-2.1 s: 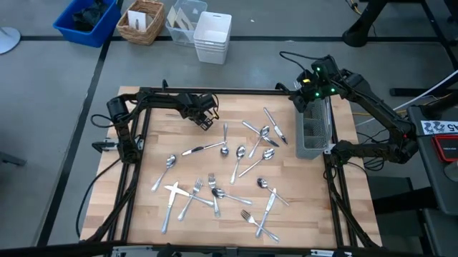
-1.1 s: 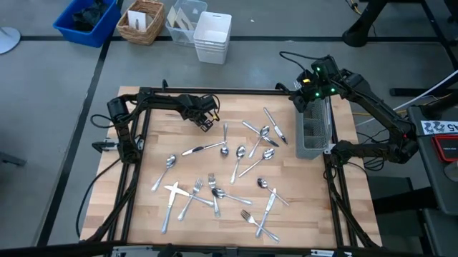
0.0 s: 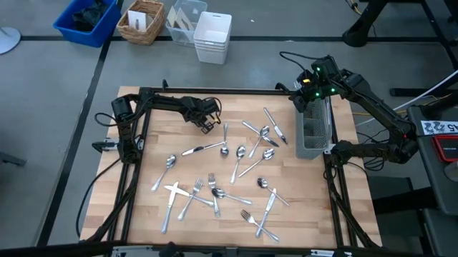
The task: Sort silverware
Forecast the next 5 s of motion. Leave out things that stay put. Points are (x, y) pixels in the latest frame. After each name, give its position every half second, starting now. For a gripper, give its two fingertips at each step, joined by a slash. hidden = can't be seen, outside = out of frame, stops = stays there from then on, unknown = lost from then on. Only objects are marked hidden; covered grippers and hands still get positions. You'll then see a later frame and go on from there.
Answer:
silver fork: hidden hidden hidden hidden (270, 91) (272, 94) (273, 101) (276, 105) (276, 105) (276, 101) (282, 95)
robot's left gripper: (197, 117)/(199, 118) (198, 116)/(198, 116) (219, 105)/(219, 106) (251, 91)/(251, 91) (266, 85)/(266, 85) (270, 85)/(270, 85) (273, 94)/(273, 94) (275, 103)/(275, 103) (275, 103)/(275, 103) (275, 101)/(275, 104) (271, 96)/(270, 102)
robot's right gripper: (289, 98)/(291, 95) (289, 98)/(291, 95) (289, 98)/(291, 96) (288, 96)/(290, 93) (293, 82)/(295, 78) (288, 96)/(287, 92) (283, 102)/(282, 97) (278, 111)/(276, 106) (271, 110)/(270, 107) (272, 106)/(272, 105) (286, 97)/(286, 96)

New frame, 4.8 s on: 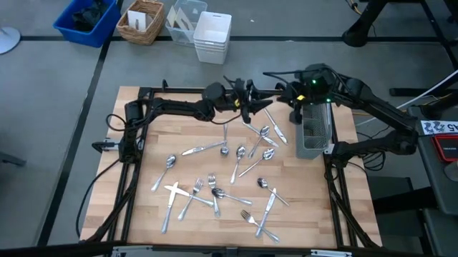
silver fork: (278, 97) (290, 92) (299, 88) (300, 89) (301, 91) (302, 93) stops
robot's left gripper: (273, 95)/(273, 102) (271, 106)/(270, 111) (272, 119)/(270, 124) (271, 120)/(270, 126) (271, 120)/(270, 126) (269, 119)/(269, 125) (267, 122)/(267, 128) (262, 121)/(262, 126) (258, 122)/(257, 128) (220, 136)/(221, 141) (223, 148)/(222, 155)
robot's right gripper: (278, 100)/(278, 100) (301, 81)/(301, 81) (303, 68)/(303, 68) (303, 79)/(304, 79) (306, 83)/(307, 82) (306, 83)/(307, 82) (307, 86)/(308, 86) (304, 88)/(309, 84) (307, 87)/(312, 84) (310, 90)/(315, 86) (307, 96)/(310, 92)

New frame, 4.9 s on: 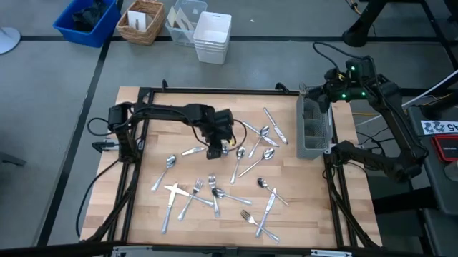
small silver spoon: (225, 141) (225, 141) (225, 138) (225, 136) (225, 135) hidden hidden hidden (291, 132) (297, 127) (301, 127)
robot's left gripper: (222, 147)/(221, 153) (226, 153)/(224, 160) (225, 149)/(224, 156) (226, 147)/(225, 148) (231, 148)/(231, 148) (249, 138)/(249, 138) (271, 128)/(271, 128) (279, 135)/(279, 135) (288, 130)/(288, 130) (295, 131)/(295, 131) (295, 129)/(295, 130)
robot's right gripper: (306, 96)/(309, 92) (309, 97)/(311, 93) (308, 98)/(311, 94) (308, 100)/(311, 96) (311, 105)/(313, 100) (313, 116)/(314, 110) (310, 121)/(310, 115) stops

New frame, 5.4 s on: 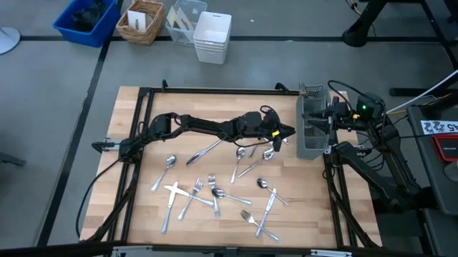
large silver spoon: (238, 163) (238, 163) (238, 163) (238, 163) (238, 163) (238, 164) (238, 165) (255, 151) (283, 128) (301, 115) (298, 116)
robot's left gripper: (295, 129)/(296, 132) (271, 152)/(272, 154) (249, 148)/(249, 151) (244, 143)/(244, 150) (240, 141)/(241, 147) (240, 149)/(240, 153) (241, 150)/(241, 150) (257, 143)/(257, 143) (291, 119)/(291, 119) (296, 109)/(296, 109) (293, 112)/(293, 112)
robot's right gripper: (308, 121)/(309, 115) (309, 131)/(308, 125) stops

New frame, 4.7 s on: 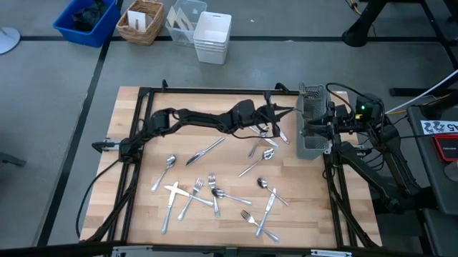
large silver spoon: (298, 112) (298, 119) (301, 121) (303, 123) (305, 125) (305, 125) (305, 125) hidden hidden hidden (305, 125)
robot's left gripper: (294, 109)/(294, 109) (293, 115)/(293, 116) (293, 117)/(294, 120) (292, 111)/(294, 116) (262, 121)/(263, 126) (224, 136)/(225, 140) (211, 136)/(212, 140) stops
robot's right gripper: (308, 129)/(308, 123) (308, 129)/(308, 123) (308, 129)/(308, 122) (308, 128)/(308, 122) (312, 125)/(311, 118) (311, 122)/(310, 115) (293, 114)/(291, 108) (267, 151)/(265, 144) (262, 180)/(259, 174) stops

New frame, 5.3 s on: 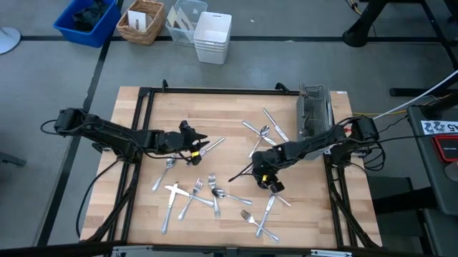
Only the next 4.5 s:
small silver spoon: (273, 192) (276, 194) (276, 193) (278, 174) (280, 154) hidden hidden hidden hidden hidden
robot's right gripper: (261, 186)/(258, 180) (262, 188)/(261, 187) (259, 188)/(259, 188) (253, 173)/(253, 173) (260, 148)/(260, 148) (285, 114)/(285, 114) (307, 100)/(307, 100) (307, 111)/(307, 111) (310, 121)/(310, 121) (309, 127)/(312, 124)

